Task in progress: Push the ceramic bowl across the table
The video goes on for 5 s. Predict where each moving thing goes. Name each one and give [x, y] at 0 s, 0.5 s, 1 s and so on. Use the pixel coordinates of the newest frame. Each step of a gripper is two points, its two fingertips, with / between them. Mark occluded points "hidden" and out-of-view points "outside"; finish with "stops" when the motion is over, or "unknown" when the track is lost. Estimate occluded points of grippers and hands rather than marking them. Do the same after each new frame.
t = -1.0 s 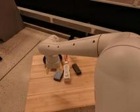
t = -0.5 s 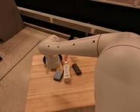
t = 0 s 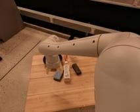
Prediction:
robot's right gripper: [49, 73]/[62, 72] [49, 74]/[62, 72] [49, 74]/[62, 72] [50, 70]/[63, 68] [51, 68]/[63, 65] [50, 70]/[62, 66] [50, 69]/[61, 64] [51, 72]/[62, 67] [55, 76]/[66, 72] [50, 73]/[61, 68] [50, 77]/[60, 71]

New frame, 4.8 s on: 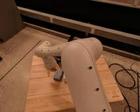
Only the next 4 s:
dark ceramic bowl: [53, 60] [53, 60] [53, 60] [52, 60] [51, 59] [51, 59] [51, 57] [51, 54] [51, 53]
robot's right gripper: [49, 76]/[59, 70] [52, 75]/[61, 69] [53, 74]/[62, 68] [54, 70]/[62, 64] [53, 67]/[61, 60] [53, 66]/[61, 60] [53, 67]/[60, 60] [55, 60]/[61, 53] [59, 56]/[65, 49]

